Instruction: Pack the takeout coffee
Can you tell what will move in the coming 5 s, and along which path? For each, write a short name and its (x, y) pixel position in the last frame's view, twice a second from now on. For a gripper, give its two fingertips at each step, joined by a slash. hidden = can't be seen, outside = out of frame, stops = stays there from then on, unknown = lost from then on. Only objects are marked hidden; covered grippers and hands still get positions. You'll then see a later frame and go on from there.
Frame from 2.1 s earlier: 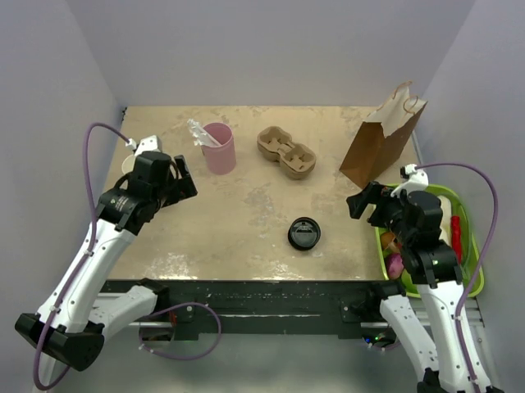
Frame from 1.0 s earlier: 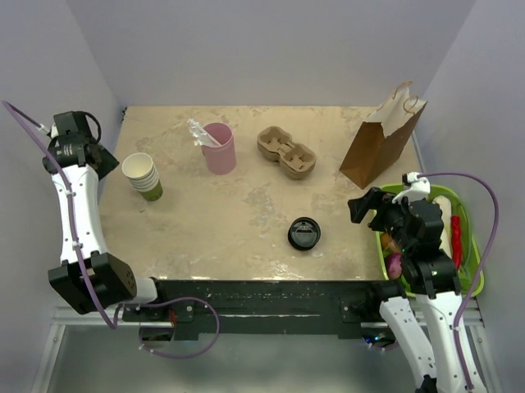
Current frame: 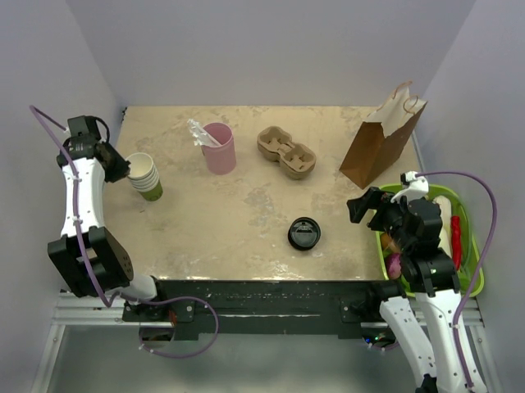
green paper cup: (142, 171) (142, 170) (140, 167) (153, 171) (190, 189) (227, 206) (241, 221) (245, 226) stops
robot's left gripper: (125, 175)/(127, 173) (125, 175)/(125, 175) (124, 171)/(124, 171) (116, 154)/(116, 153) (121, 131)/(121, 131) (218, 204)/(218, 204) (224, 217)/(225, 217) (222, 222)/(230, 222) (219, 216)/(242, 218) (200, 212)/(227, 212) (196, 214)/(224, 214)
robot's right gripper: (349, 201)/(376, 205) (349, 201)/(376, 205) (349, 201)/(376, 205) (348, 201)/(376, 205) (346, 202)/(373, 204) (328, 195)/(353, 194) (274, 172)/(300, 165) (272, 165)/(294, 157) (277, 163)/(292, 157) (280, 162)/(290, 158) (284, 161)/(287, 160)

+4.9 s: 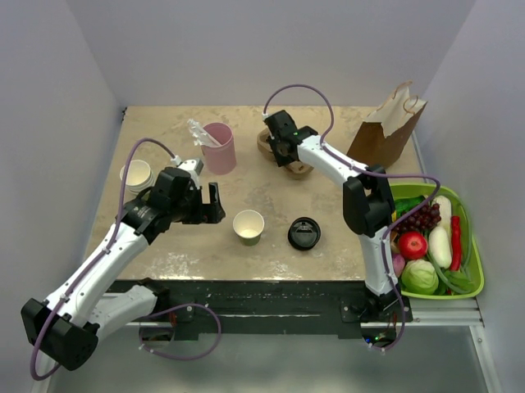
green paper cup: (249, 227) (249, 227) (249, 227) (249, 227) (249, 227) (249, 227) (249, 227) (249, 227) (248, 228) (242, 238) (239, 244)
cardboard cup carrier: (285, 151) (288, 152) (288, 152) (288, 152) (288, 152) (289, 151) (292, 139) (284, 134) (252, 188) (262, 198) (261, 197)
robot's left gripper: (196, 214)/(224, 214) (197, 214)/(224, 214) (198, 216)/(225, 217) (198, 217)/(225, 217) (198, 217)/(225, 218) (197, 217)/(224, 218) (200, 212)/(227, 212) (197, 209)/(224, 208) (190, 217)/(218, 214) (185, 223)/(213, 220) (186, 223)/(214, 220)
robot's right gripper: (283, 162)/(288, 160) (283, 161)/(286, 160) (279, 157)/(285, 155) (280, 160)/(288, 156) (280, 161)/(286, 159) (284, 158)/(285, 158) (296, 142)/(296, 142) (288, 144)/(289, 144) (258, 194)/(258, 194) (250, 211)/(263, 202) (272, 208)/(291, 207)

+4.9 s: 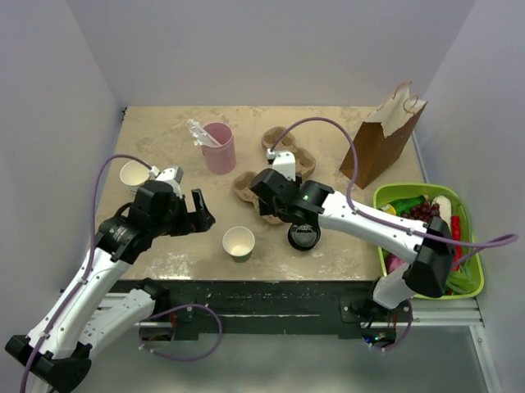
robot's right gripper: (267, 203)/(287, 200) (286, 225)/(293, 225) (286, 230)/(291, 230) (288, 230)/(292, 230) (289, 229)/(292, 229) (290, 228)/(293, 228) (290, 222)/(293, 222) (291, 223)/(293, 223) (292, 223)/(295, 223) stops

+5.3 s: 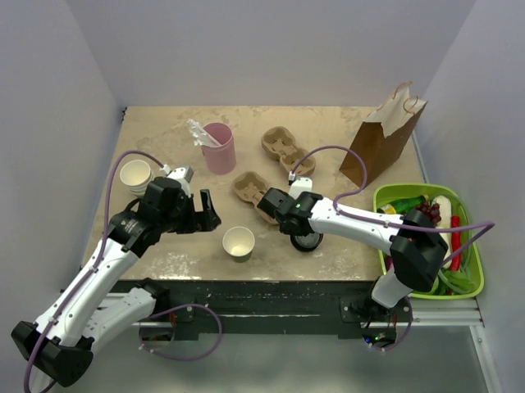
black cup lid: (307, 234) (305, 227) (298, 225) (281, 220) (265, 205) (258, 200) (255, 205) (250, 211) (247, 210) (244, 213) (236, 229)
robot's left gripper: (192, 222)/(219, 221) (194, 222)/(221, 221) (213, 213)/(237, 212) (237, 199)/(258, 195) (243, 201)/(263, 197) (254, 204)/(257, 203) (254, 212)/(257, 211) (238, 214)/(240, 212) (237, 212)/(240, 210) (231, 215)/(243, 205) (216, 205)/(236, 196)
robot's right gripper: (295, 226)/(295, 226) (297, 217)/(297, 217) (297, 217)/(297, 217) (277, 224)/(277, 224) (261, 216)/(261, 216) (250, 211)/(250, 211) (251, 225)/(264, 199) (258, 247)/(264, 220) (244, 238)/(248, 220) (241, 226)/(242, 224) (233, 247)/(234, 245)

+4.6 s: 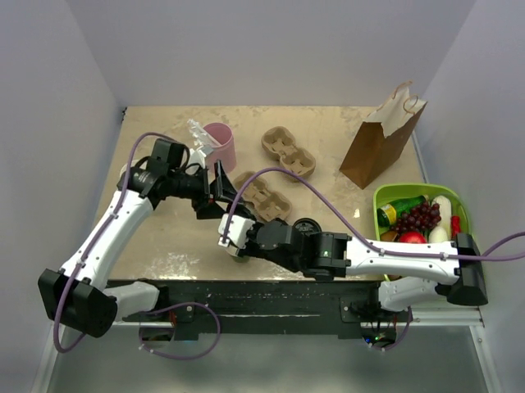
black cup lid: (243, 214) (233, 235) (237, 234) (240, 234) (242, 236) (244, 237) (244, 237) (243, 238) (239, 242) (234, 246) (232, 248)
robot's left gripper: (229, 215)/(245, 203) (202, 202)/(225, 195) (200, 233)/(221, 227) (215, 243)/(231, 237) (212, 245)/(230, 238) (213, 244)/(231, 237) (217, 243)/(234, 236) (213, 247)/(231, 240) (217, 243)/(234, 236) (218, 244)/(233, 238) (218, 246)/(231, 241)
robot's right gripper: (239, 231)/(240, 228) (233, 246)/(234, 245) (234, 234)/(235, 233) (239, 236)/(241, 236) (238, 235)/(247, 235) (244, 237)/(254, 236) (242, 236)/(253, 234) (245, 235)/(255, 234) (245, 239)/(254, 238) (240, 247)/(251, 245) (234, 244)/(246, 242)

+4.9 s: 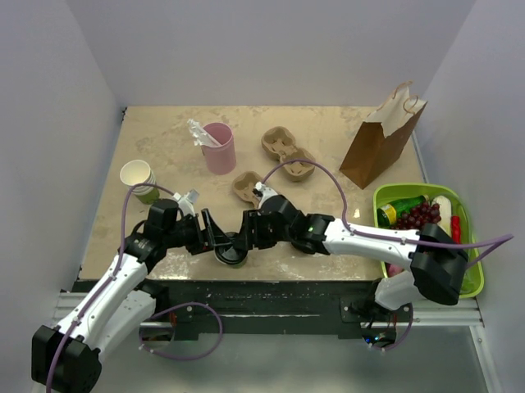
robot's left gripper: (218, 246)/(231, 241) (219, 247)/(229, 242) (219, 247)/(231, 242) (215, 247)/(231, 241) (216, 247)/(230, 241) (217, 246)/(229, 241) (216, 249)/(225, 246) (214, 251)/(225, 248) (219, 251)/(225, 249) (218, 251)/(224, 249) (210, 253)/(227, 246)

